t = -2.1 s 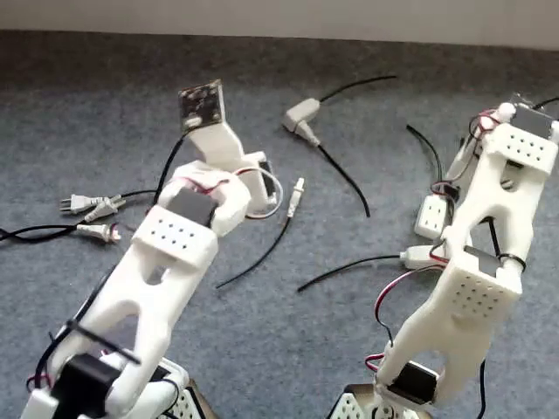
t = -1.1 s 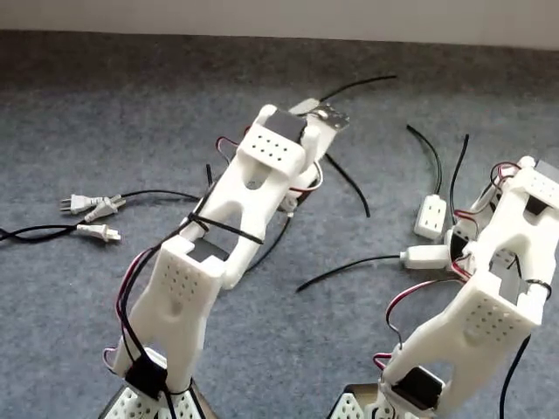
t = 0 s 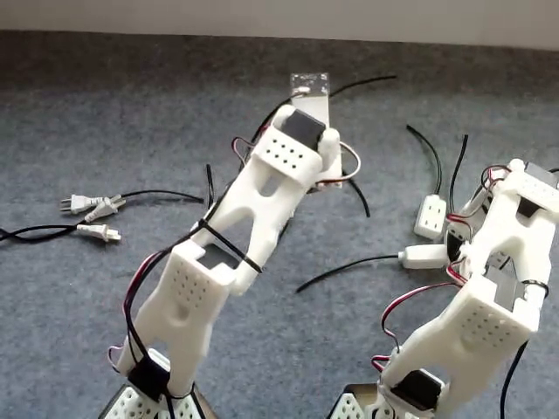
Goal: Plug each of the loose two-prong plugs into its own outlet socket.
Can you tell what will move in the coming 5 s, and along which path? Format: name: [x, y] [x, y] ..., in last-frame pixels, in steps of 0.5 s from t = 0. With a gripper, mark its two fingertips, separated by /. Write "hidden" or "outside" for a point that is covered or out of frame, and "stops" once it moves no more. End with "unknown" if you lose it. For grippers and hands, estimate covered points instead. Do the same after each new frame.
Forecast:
white two-prong plug with black cord: hidden [295, 199] [295, 199] hidden hidden hidden hidden [291, 142] [270, 160] [254, 184] [256, 194]
white outlet socket with black cord: [459, 242] [459, 242] [459, 242] [459, 241] [458, 240] [457, 239] [456, 238] [455, 238] [455, 237] hidden [458, 216]
left gripper: [284, 189]/[302, 189] [280, 178]/[299, 178] [279, 186]/[303, 197] [279, 189]/[302, 203] [278, 187]/[295, 195] [279, 181]/[294, 188] [282, 172]/[299, 180] [279, 154]/[299, 162] [259, 157]/[284, 163] [246, 174]/[273, 179] [249, 184]/[275, 187]
right gripper: [452, 254]/[472, 260] [452, 254]/[472, 260] [452, 254]/[471, 260] [451, 253]/[470, 260] [449, 253]/[469, 259] [448, 252]/[468, 258] [447, 251]/[467, 257] [447, 250]/[466, 256] [446, 250]/[466, 256] [442, 230]/[462, 236] [460, 172]/[476, 176]

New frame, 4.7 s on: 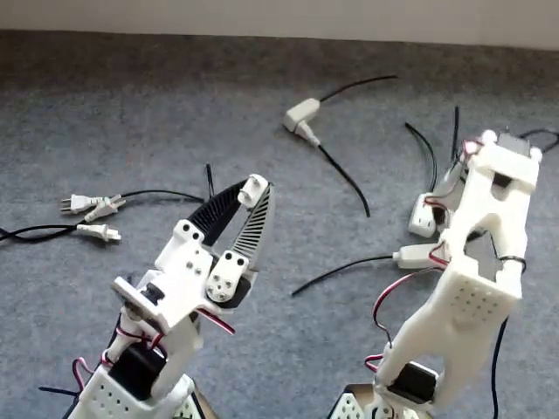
white two-prong plug with black cord: [252, 192] [258, 196] [258, 196] hidden hidden [272, 203] hidden hidden [259, 195] [262, 192] hidden
left gripper: [245, 182]/[272, 185] [252, 185]/[277, 189] [252, 185]/[277, 189] [252, 185]/[277, 189] [255, 187]/[279, 191] [264, 192]/[286, 197] [265, 193]/[287, 198] [260, 190]/[284, 194] [255, 187]/[280, 191] stops
right gripper: [439, 217]/[459, 223] [473, 141]/[487, 145] [361, 87]/[374, 87] [251, 103]/[263, 101] [219, 165]/[229, 160] [238, 205]/[246, 200] [241, 203]/[249, 198] [234, 198]/[243, 192] [244, 196]/[252, 190] [277, 181]/[285, 176] [272, 170]/[280, 165]

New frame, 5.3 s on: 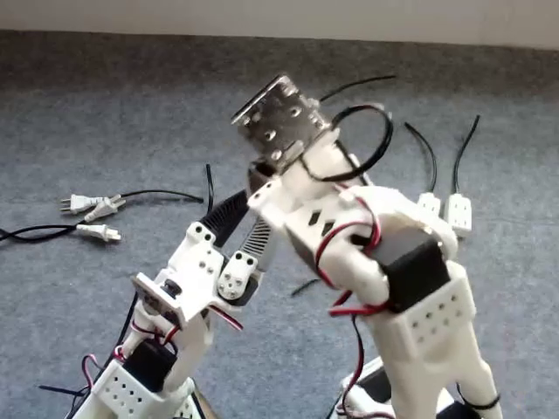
white two-prong plug with black cord: hidden [272, 201] [257, 189] [239, 173] [235, 154] hidden hidden hidden hidden hidden hidden
left gripper: [255, 186]/[279, 190] [269, 188]/[286, 194] [251, 180]/[269, 185] [232, 164]/[251, 167] [204, 156]/[223, 159] [156, 186]/[173, 184] [134, 214]/[150, 207] [143, 244]/[158, 235] [151, 255]/[166, 248] [159, 263]/[173, 256] [161, 268]/[176, 262]
right gripper: [250, 168]/[259, 163] [307, 151]/[317, 148] [361, 159]/[372, 157] [395, 208]/[405, 205] [389, 257]/[400, 256] [382, 277]/[394, 277] stops

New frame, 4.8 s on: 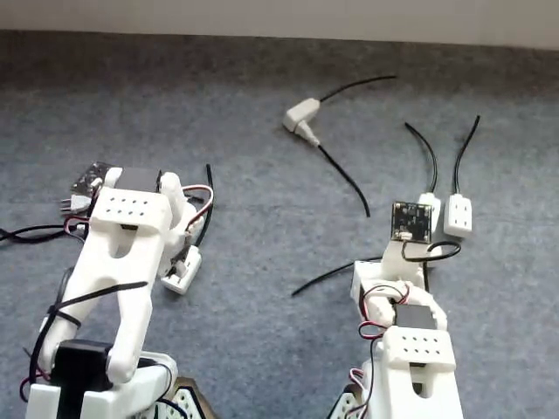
white outlet socket with black cord: [182, 269] [182, 269] [183, 270] [186, 269] [188, 266] [190, 262] [201, 262] [208, 263] stops
left gripper: [163, 267]/[177, 261] [158, 270]/[173, 264] [162, 273]/[176, 267] [163, 276]/[178, 271] [163, 276]/[178, 272] [164, 274]/[179, 268] [158, 239]/[225, 214] [157, 221]/[250, 212] [167, 227]/[243, 258] [177, 231]/[240, 260] [188, 235]/[238, 262]

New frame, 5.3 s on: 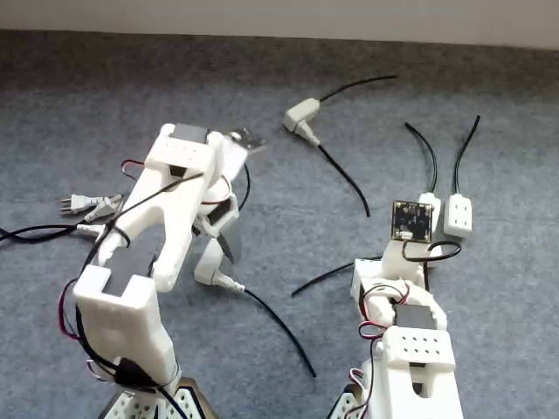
white two-prong plug with black cord: [229, 283] [229, 283] [214, 280] [245, 206] [266, 164] [272, 154] [279, 145] hidden hidden hidden hidden
white outlet socket with black cord: [210, 261] [210, 261] [207, 252] [240, 177] [260, 137] [264, 131] [267, 126] hidden hidden hidden hidden
left gripper: [194, 237]/[236, 264] [196, 242]/[238, 264] [196, 243]/[220, 258] [230, 169]/[250, 183] [242, 131]/[266, 146] [233, 129]/[265, 146] [224, 127]/[263, 146] [247, 144]/[290, 166] [271, 160]/[317, 186] [285, 169]/[333, 198] [284, 169]/[332, 198]
right gripper: [382, 278]/[393, 278] [382, 278]/[393, 278] [382, 278]/[393, 278] [382, 278]/[393, 278] [382, 278]/[393, 278] [382, 278]/[393, 278] [382, 278]/[393, 278] [394, 263]/[406, 271] [406, 248]/[420, 264] [412, 239]/[428, 260] [410, 237]/[427, 261]

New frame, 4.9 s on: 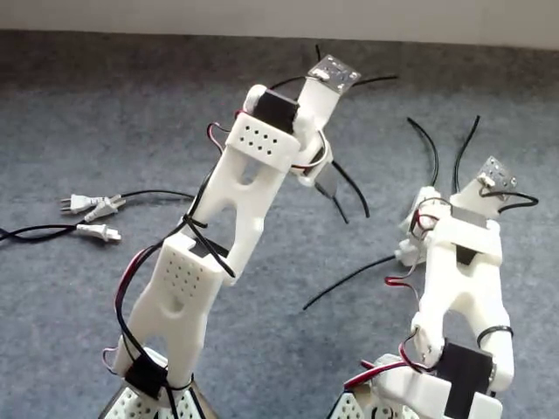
white outlet socket with black cord: [419, 251] [417, 249] [415, 248] [413, 247] hidden hidden hidden hidden hidden hidden [254, 249]
left gripper: [285, 169]/[333, 198] [283, 170]/[330, 199] [281, 171]/[327, 199] [263, 166]/[310, 192] [221, 155]/[273, 173] [180, 143]/[235, 154] [151, 139]/[209, 143] [129, 139]/[190, 137] [107, 138]/[161, 144] [84, 136]/[131, 154] [72, 135]/[114, 160]
right gripper: [411, 237]/[428, 261] [408, 237]/[425, 260] [406, 237]/[421, 259] [398, 229]/[414, 249] [380, 209]/[399, 224] [363, 188]/[385, 200] [318, 200]/[342, 210] [255, 233]/[279, 242] [239, 217]/[265, 225] [236, 190]/[262, 196] [234, 175]/[261, 180]

